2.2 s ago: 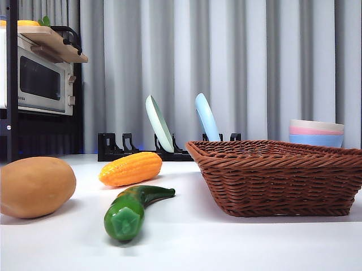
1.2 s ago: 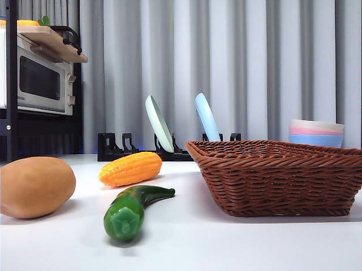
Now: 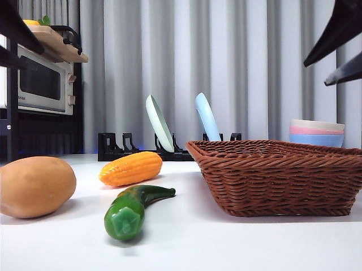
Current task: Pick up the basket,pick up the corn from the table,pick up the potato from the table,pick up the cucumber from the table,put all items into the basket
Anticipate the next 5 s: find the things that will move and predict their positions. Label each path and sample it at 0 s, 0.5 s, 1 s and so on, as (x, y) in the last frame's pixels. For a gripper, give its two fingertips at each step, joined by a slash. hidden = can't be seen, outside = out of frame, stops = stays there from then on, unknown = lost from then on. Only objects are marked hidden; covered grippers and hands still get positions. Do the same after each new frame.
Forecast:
brown wicker basket: (278, 177) (278, 177) (278, 177) (287, 177) (292, 137) (295, 93) (296, 79) (296, 78) (294, 79) (281, 95) (237, 107)
yellow corn cob: (131, 169) (131, 169) (131, 169) (131, 169) (131, 169) (131, 169) (131, 169) (131, 169) (128, 141) (124, 68) (144, 8)
left gripper: (43, 51)/(26, 67) (47, 50)/(19, 78) (45, 54)/(16, 82) (46, 53)/(17, 81) (83, 49)/(54, 74) (127, 88)/(97, 102) (145, 138)/(113, 143) (149, 171)/(115, 169) (143, 143)/(112, 140) (139, 123)/(110, 119) outside
right gripper: (305, 65)/(325, 84) (310, 88)/(341, 103) (306, 149)/(341, 156) (314, 159)/(324, 163) (319, 114)/(328, 119) (332, 66)/(340, 72) (338, 50)/(347, 56) (339, 49)/(348, 55) (335, 51)/(343, 57) (314, 69)/(322, 75) (267, 86)/(274, 91)

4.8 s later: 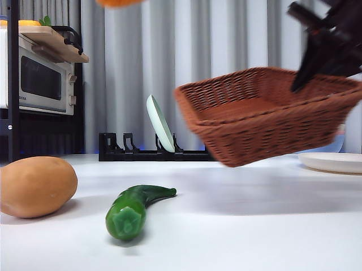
brown wicker basket: (266, 115) (204, 99) (204, 98) (214, 100) (225, 100) (225, 100) (225, 100) (225, 100) (225, 100) (223, 100) (214, 100)
yellow corn cob: (121, 0) (172, 19) (191, 81) (220, 93) (242, 94) (242, 94) (242, 94) (242, 94) (242, 94) (240, 94) (232, 93)
tan potato: (35, 187) (35, 187) (35, 187) (35, 187) (35, 187) (35, 187) (35, 188) (28, 174) (10, 125) hidden (167, 14)
left gripper: outside (189, 19)/(153, 21) (205, 85)/(170, 84) outside outside (57, 141)/(3, 138) (66, 192)/(10, 184) (46, 189)/(10, 179) (0, 135)/(0, 131) outside (189, 16)/(156, 21)
right gripper: (292, 91)/(300, 96) (236, 80)/(244, 85) (238, 79)/(246, 84) (247, 80)/(254, 85) (257, 81)/(264, 86) (257, 81)/(264, 86) (257, 81)/(264, 86) (257, 81)/(264, 86) (257, 81)/(264, 86) (255, 81)/(263, 86) (247, 79)/(254, 84)

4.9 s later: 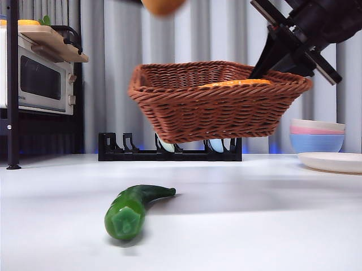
brown wicker basket: (215, 100) (207, 100) (209, 100) (226, 96) (241, 81) (247, 77) (247, 77) (247, 77) (245, 80) (230, 87) (207, 88)
yellow corn cob: (234, 93) (227, 92) (230, 92) (241, 90) (255, 78) (260, 74) (260, 74) (260, 74) (258, 76) (242, 80) (220, 80)
tan potato: (163, 0) (183, 66) (178, 85) (193, 85) (211, 71) (218, 67) (218, 67) (218, 67) (214, 70) (195, 74) (169, 72)
green pepper-like cucumber: (132, 210) (132, 210) (132, 210) (132, 210) (132, 210) (132, 210) (132, 210) (118, 153) hidden hidden (164, 23)
left gripper: (184, 0)/(153, 7) (209, 75)/(168, 74) (206, 85)/(156, 86) outside (148, 108)/(83, 126) (161, 161)/(94, 169) (157, 205)/(103, 204) (92, 164)/(62, 158) outside outside outside
right gripper: (248, 80)/(256, 85) (240, 78)/(248, 83) (243, 78)/(250, 84) (256, 77)/(263, 82) (273, 65)/(280, 69) (279, 60)/(285, 65) (279, 60)/(286, 65) (279, 60)/(286, 65) (277, 62)/(284, 67) (263, 64)/(270, 69) (242, 62)/(250, 67)

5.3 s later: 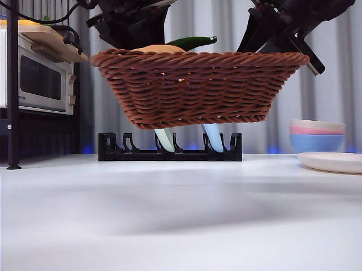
brown wicker basket: (198, 86) (190, 123) (185, 169) (183, 172) stops
yellow corn cob: (210, 78) (201, 109) (194, 157) (193, 163) stops
tan potato: (158, 70) (161, 108) (159, 156) (158, 159) stops
green pepper-like cucumber: (169, 50) (170, 120) (170, 165) (170, 169) hidden hidden hidden hidden hidden hidden hidden
left gripper: (158, 59)/(141, 58) (180, 1)/(139, 12) outside outside outside outside outside outside outside outside outside
right gripper: (234, 59)/(242, 64) (234, 93)/(242, 98) (226, 138)/(247, 147) (220, 120)/(257, 135) (235, 38)/(266, 54) (252, 0)/(281, 2) (325, 3)/(327, 7) (324, 5)/(327, 9) stops

